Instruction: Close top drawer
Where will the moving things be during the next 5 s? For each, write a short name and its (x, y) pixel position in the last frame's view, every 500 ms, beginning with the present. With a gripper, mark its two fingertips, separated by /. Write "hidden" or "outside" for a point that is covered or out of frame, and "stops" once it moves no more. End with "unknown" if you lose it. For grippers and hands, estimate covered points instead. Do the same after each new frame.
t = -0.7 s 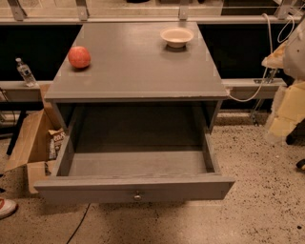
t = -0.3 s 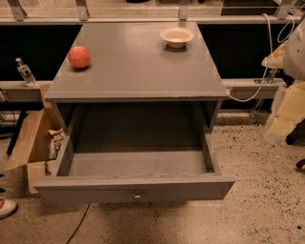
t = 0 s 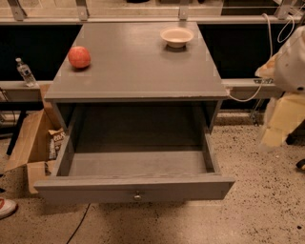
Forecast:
grey top drawer: (137, 150) (137, 150) (137, 150) (137, 150) (137, 150) (137, 150) (137, 150) (137, 148) (137, 146) (137, 141) (137, 139)
robot gripper with yellow fingers: (264, 149)/(256, 73) (237, 179)/(232, 109) (226, 194)/(222, 129) (223, 202)/(220, 141) (219, 209)/(217, 153) (217, 203)/(216, 177) (213, 200)/(217, 185) (209, 197)/(213, 183) (205, 193)/(210, 181) (202, 185)/(207, 173) (199, 181)/(203, 169)

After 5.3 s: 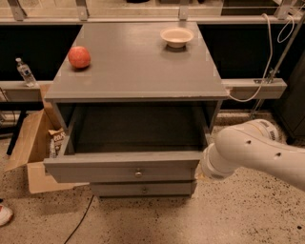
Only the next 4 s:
grey top drawer: (137, 137) (137, 132) (138, 129) (138, 127) (138, 125) (137, 122) (138, 118) stops
robot gripper with yellow fingers: (196, 177)/(200, 166) (187, 168)/(191, 157) (183, 162)/(187, 151) (180, 157)/(184, 147) (177, 152)/(181, 142) (174, 146)/(178, 136) (171, 139)/(175, 130) (170, 136)/(175, 127) (170, 134)/(174, 126)

